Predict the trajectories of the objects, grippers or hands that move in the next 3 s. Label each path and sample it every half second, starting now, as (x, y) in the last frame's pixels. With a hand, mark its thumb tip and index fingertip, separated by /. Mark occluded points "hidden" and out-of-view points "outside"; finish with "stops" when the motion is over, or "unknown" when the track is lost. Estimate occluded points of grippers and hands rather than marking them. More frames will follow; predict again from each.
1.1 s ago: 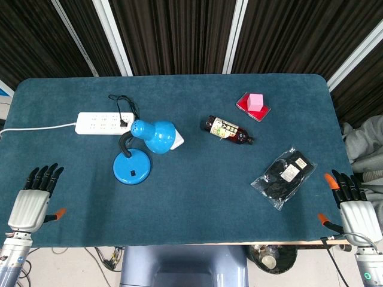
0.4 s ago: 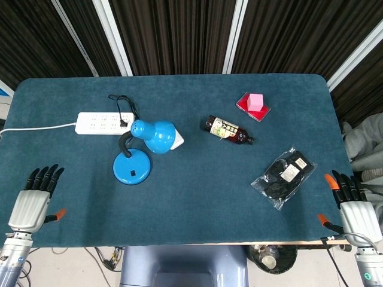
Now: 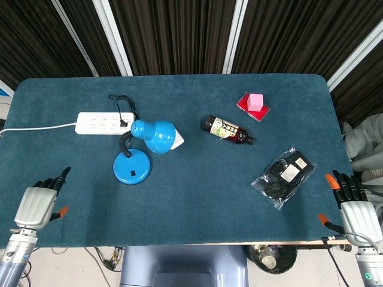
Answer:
left robot hand: (67, 207)/(70, 167) (92, 196)/(100, 167) (118, 196)/(128, 171) (123, 198)/(133, 172) (124, 200)/(134, 172) (127, 191)/(136, 163) (88, 201)/(92, 162)

